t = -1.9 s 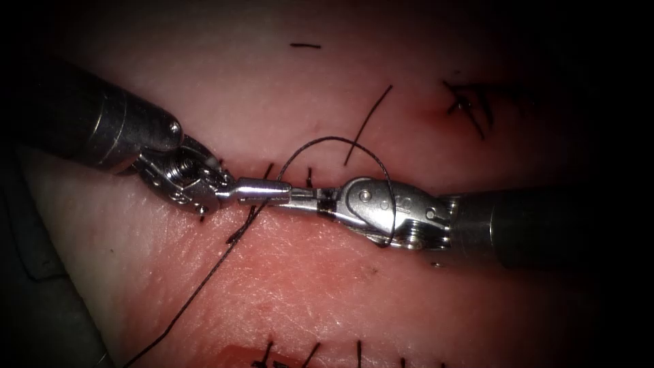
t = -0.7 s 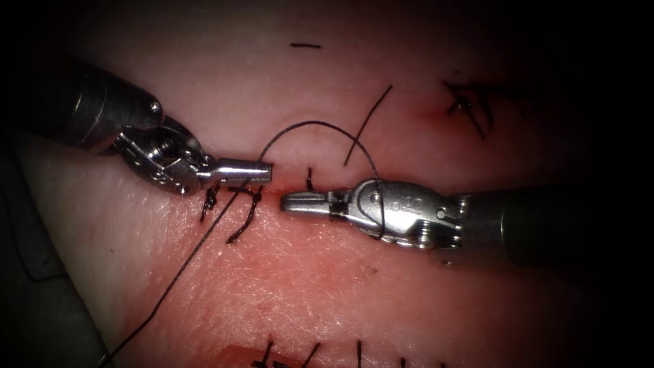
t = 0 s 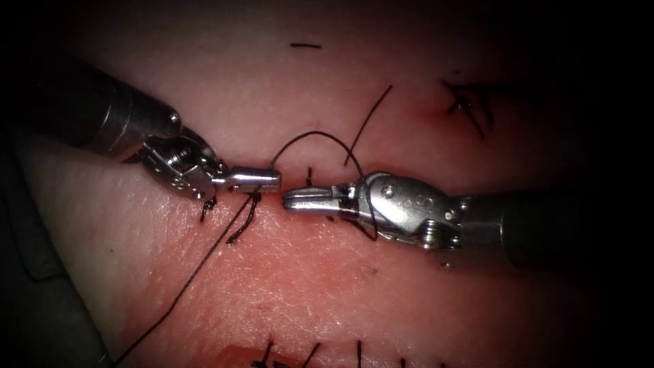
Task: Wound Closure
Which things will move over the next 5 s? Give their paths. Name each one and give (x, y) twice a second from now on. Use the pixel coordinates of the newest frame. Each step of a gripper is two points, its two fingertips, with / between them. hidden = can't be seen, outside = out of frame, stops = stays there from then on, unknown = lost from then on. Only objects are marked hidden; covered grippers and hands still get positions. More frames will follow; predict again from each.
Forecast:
black suture thread: (261, 188) (280, 204) (289, 212) (298, 213) (290, 217) (275, 213) (259, 193) (251, 191) (260, 201) (285, 215) (301, 228)
left gripper: (281, 178)/(279, 188) (299, 192)/(297, 202) (302, 216)/(300, 226) (312, 222)/(310, 233) (318, 204)/(315, 216) (328, 167)/(325, 179) (324, 134)/(321, 146) (312, 134)/(309, 146) (314, 159)/(311, 170) (323, 192)/(320, 202) (331, 213)/(328, 223)
right gripper: (284, 194)/(284, 203) (281, 156)/(280, 166) (297, 121)/(287, 160) (301, 124)/(289, 177) (294, 142)/(285, 194) (281, 187)/(277, 238) (278, 191)/(278, 245) (281, 190)/(281, 245) (290, 185)/(291, 236) (311, 166)/(308, 209) (323, 158)/(314, 195)

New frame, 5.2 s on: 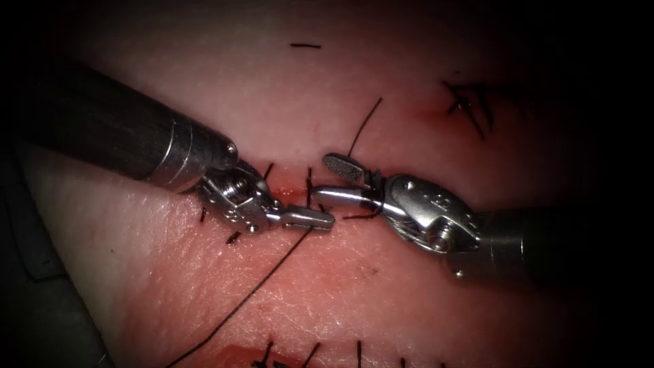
black suture thread: (306, 232) (314, 229) (314, 228) (314, 228) (310, 227) (304, 225) (304, 224) (302, 225) (297, 227) (295, 227) (282, 215)
left gripper: (334, 219)/(330, 229) (343, 215)/(339, 225) (352, 204)/(348, 215) (361, 194)/(358, 204) (365, 181)/(362, 191) (366, 170)/(363, 181) (361, 173)/(358, 184) (355, 179)/(352, 189) (350, 179)/(347, 190) (350, 177)/(347, 188) (343, 159)/(339, 170)
right gripper: (325, 158)/(313, 192) (343, 153)/(322, 182) (358, 145)/(334, 167) (373, 137)/(346, 151) (373, 125)/(345, 137) (374, 110)/(347, 121) (365, 107)/(343, 116) (356, 117)/(353, 121) (354, 121)/(351, 125) (345, 132)/(341, 136) (336, 153)/(332, 158)

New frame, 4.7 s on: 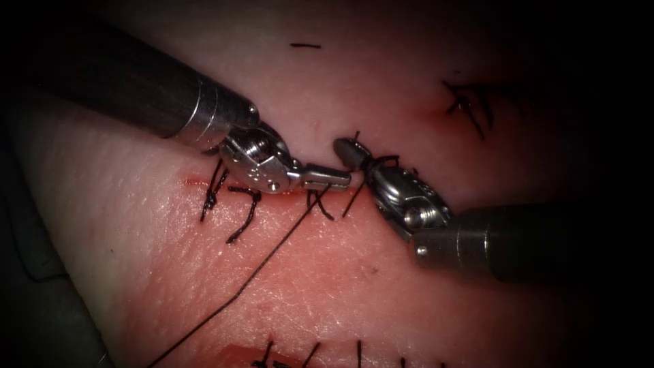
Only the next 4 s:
black suture thread: (294, 227) (274, 206) (263, 181) (252, 156) (244, 132) (242, 119) (240, 121) (237, 122) (235, 123)
left gripper: (350, 177)/(347, 188) (337, 147)/(334, 157) (342, 101)/(339, 112) (347, 55)/(344, 66) (350, 17)/(347, 26) (350, 0)/(346, 5) outside outside outside
right gripper: (339, 141)/(335, 145) (334, 162)/(330, 167) (336, 171)/(331, 176) (337, 180)/(332, 185) (339, 195)/(333, 200) (338, 209)/(332, 214) (335, 213)/(329, 219) (329, 224)/(323, 232) (330, 230)/(324, 239)

